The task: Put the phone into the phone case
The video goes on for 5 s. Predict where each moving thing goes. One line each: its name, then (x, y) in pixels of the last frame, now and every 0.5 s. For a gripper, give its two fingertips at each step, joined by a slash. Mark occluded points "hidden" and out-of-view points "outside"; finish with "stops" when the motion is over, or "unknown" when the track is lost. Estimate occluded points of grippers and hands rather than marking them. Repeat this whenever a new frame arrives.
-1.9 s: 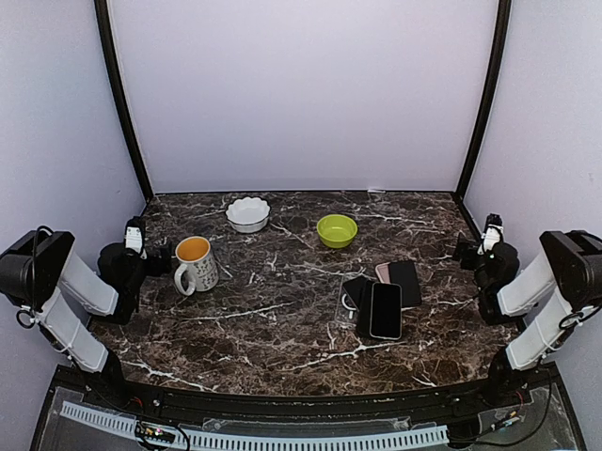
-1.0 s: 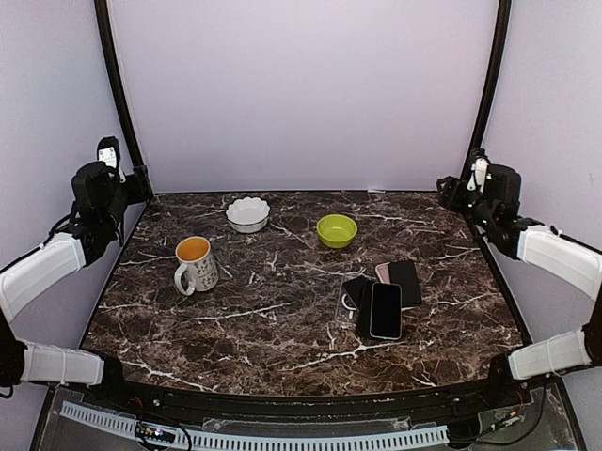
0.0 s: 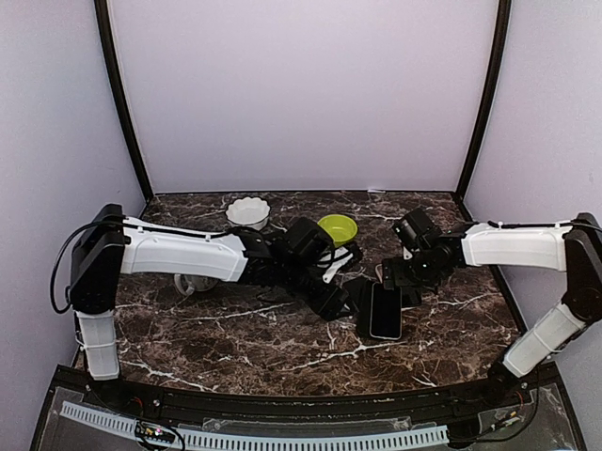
black phone with silver rim: (386, 311) (386, 311) (387, 311) (397, 326) (391, 315) (388, 302) (396, 317) stops
black phone case: (374, 309) (375, 309) (375, 310) (381, 313) (373, 297) (359, 256) (342, 221) (332, 222) (315, 268) (295, 330) (296, 343)
robot's left gripper: (336, 298)/(353, 313) (358, 314)/(370, 323) (357, 320)/(366, 326) (365, 320)/(366, 321) (358, 307)/(359, 308) (338, 258)/(339, 258) (316, 230)/(317, 230) (312, 238)/(313, 239) (257, 228)/(287, 242) (222, 228)/(256, 242) (215, 226)/(250, 241)
robot's right gripper: (384, 280)/(417, 279) (395, 280)/(429, 281) (403, 277)/(437, 279) (404, 280)/(439, 280) (401, 272)/(436, 273) (385, 256)/(421, 259) (357, 231)/(384, 234) (346, 225)/(346, 225) (336, 259)/(337, 259) (305, 328)/(306, 328) (307, 342)/(308, 342)

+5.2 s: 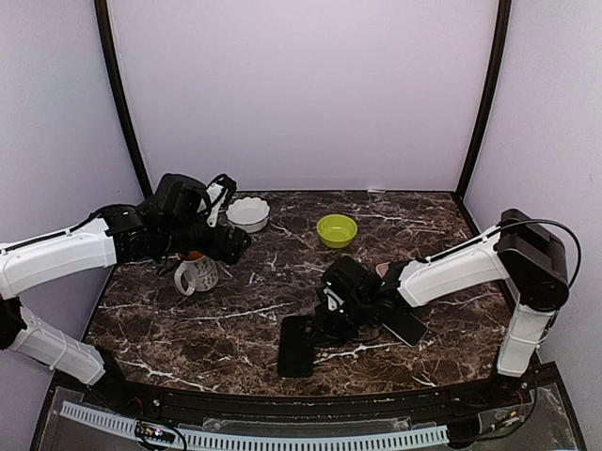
black phone with silver rim: (397, 319) (397, 319) (397, 319) (396, 320) (393, 317) (385, 309) (325, 297) (296, 324) (294, 334) (295, 342) (296, 345)
robot's left gripper: (215, 225)/(249, 241) (215, 225)/(249, 241) (214, 228)/(248, 246) (214, 227)/(248, 246) (214, 228)/(248, 246) (218, 229)/(250, 248) (205, 221)/(240, 236) (179, 220)/(218, 222) (175, 222)/(214, 224) (177, 225)/(217, 230) (178, 225)/(218, 229)
robot's right gripper: (307, 342)/(312, 344) (307, 310)/(344, 307) (375, 316)/(406, 302) (381, 331)/(411, 315) (383, 328)/(407, 316) (373, 317)/(399, 303) (313, 285)/(347, 285) (274, 317)/(308, 320) (278, 325)/(312, 330) (276, 338)/(310, 343) (279, 341)/(313, 346)

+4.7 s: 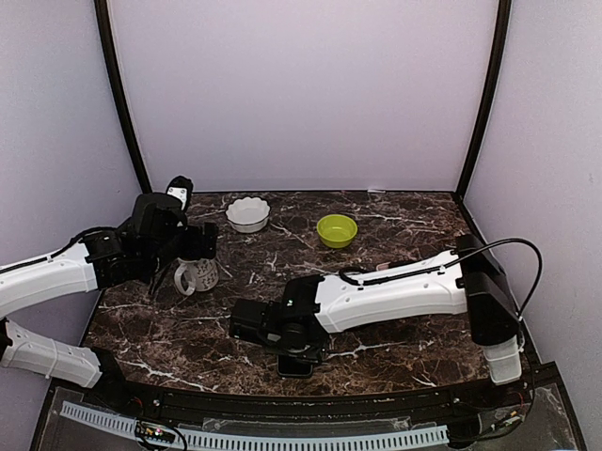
robot's left gripper: (177, 225)/(217, 229) (180, 225)/(219, 230) (180, 225)/(219, 230) (181, 226)/(220, 231) (182, 227)/(221, 232) (182, 227)/(221, 232) (183, 227)/(222, 233) (183, 225)/(222, 232) (185, 227)/(224, 235) (188, 228)/(227, 237) (192, 228)/(229, 238)
robot's right gripper: (278, 340)/(312, 345) (281, 339)/(314, 345) (281, 329)/(314, 334) (282, 326)/(315, 331) (285, 331)/(317, 336) (288, 345)/(319, 347) (287, 346)/(319, 346) (286, 346)/(322, 345) (282, 346)/(324, 340) (275, 364)/(290, 361) (281, 372)/(289, 371)

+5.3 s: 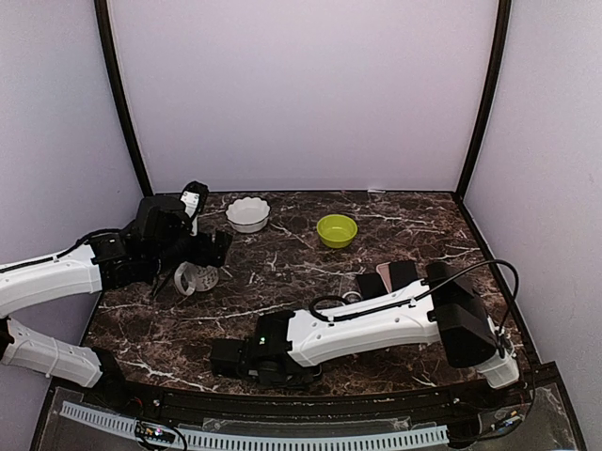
black phone with silver rim: (303, 347) (303, 347) (303, 348) (303, 348) (303, 348) (303, 348) (302, 347) (299, 347) (293, 313) (288, 264) (293, 245)
black phone case: (303, 350) (303, 350) (303, 350) (303, 350) (303, 350) (303, 350) (302, 350) (299, 350) (293, 314) (288, 264) (293, 245)
robot's left gripper: (194, 228)/(231, 238) (195, 229)/(232, 239) (195, 229)/(232, 239) (196, 230)/(233, 241) (196, 230)/(234, 241) (198, 232)/(235, 243) (198, 232)/(235, 243) (198, 232)/(235, 244) (216, 237)/(248, 251) (249, 234)/(266, 247) (271, 240)/(284, 249)
robot's right gripper: (286, 373)/(292, 372) (288, 371)/(295, 370) (315, 350)/(325, 349) (306, 350)/(317, 348) (289, 366)/(296, 364) (282, 366)/(320, 359) (283, 362)/(326, 359) (280, 360)/(313, 359) (282, 343)/(316, 338) (274, 291)/(309, 279) (280, 273)/(315, 258)

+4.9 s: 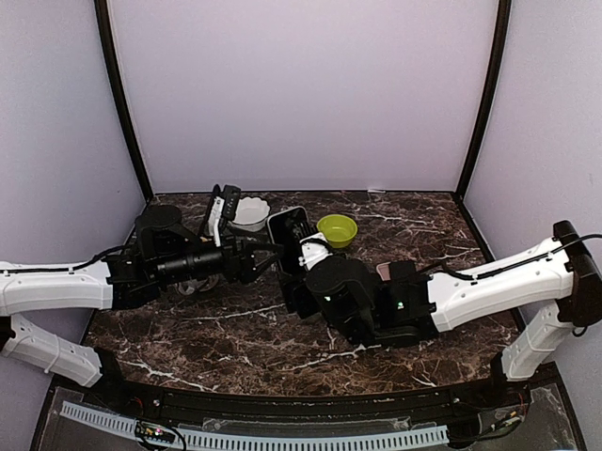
black phone with silver rim: (293, 244) (293, 248) (290, 265) (278, 299) (277, 302) (276, 303) (275, 304) (274, 304) (274, 304) (275, 305) (280, 308)
black phone case: (293, 244) (293, 248) (290, 265) (278, 299) (277, 302) (276, 303) (275, 304) (274, 304) (274, 304) (275, 305) (280, 308)
robot's left gripper: (267, 239)/(283, 250) (283, 237)/(289, 241) (287, 263)/(290, 265) (276, 290)/(279, 294) (274, 291)/(277, 295) (272, 288)/(277, 296) (273, 293)/(279, 302) (273, 291)/(280, 302) (272, 290)/(281, 304) (275, 296)/(276, 298) (282, 300)/(283, 303)
robot's right gripper: (280, 272)/(315, 257) (279, 277)/(313, 260) (286, 280)/(328, 259) (279, 255)/(317, 235) (267, 267)/(302, 246) (263, 265)/(298, 247) (265, 268)/(301, 248) (265, 268)/(301, 247) (267, 271)/(303, 249) (269, 275)/(305, 252) (295, 290)/(319, 258)

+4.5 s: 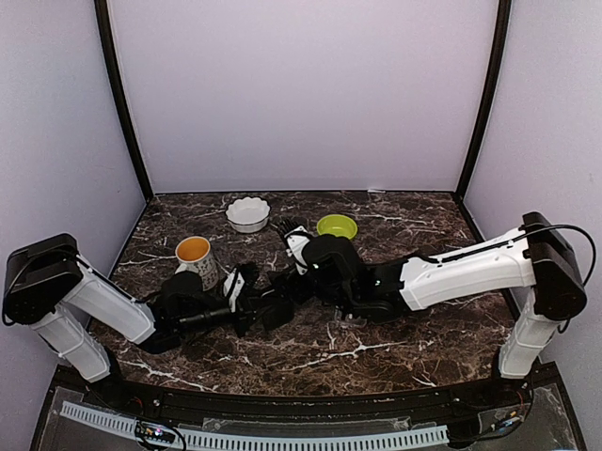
black phone with silver rim: (275, 305) (280, 309) (285, 312) (289, 310) (286, 286) (281, 259) (276, 246) (286, 270) (290, 276) (290, 278) (281, 266)
black phone case: (275, 305) (280, 309) (285, 312) (289, 310) (286, 286) (281, 259) (276, 246) (286, 270) (290, 276) (290, 278) (281, 266)
robot's left gripper: (275, 296)/(277, 299) (283, 298)/(284, 301) (287, 297)/(287, 300) (286, 303)/(286, 307) (287, 297)/(286, 300) (280, 278)/(280, 281) (277, 269)/(277, 271) (283, 290)/(283, 293) (287, 296)/(286, 299) (288, 289)/(287, 292) (281, 279)/(281, 282)
robot's right gripper: (269, 276)/(305, 253) (296, 290)/(320, 257) (302, 296)/(311, 275) (298, 298)/(299, 295) (309, 262)/(310, 258) (300, 283)/(309, 262) (299, 286)/(299, 284) (298, 264)/(306, 239) (296, 254)/(296, 251) (296, 256)/(296, 252) (292, 271)/(294, 267)

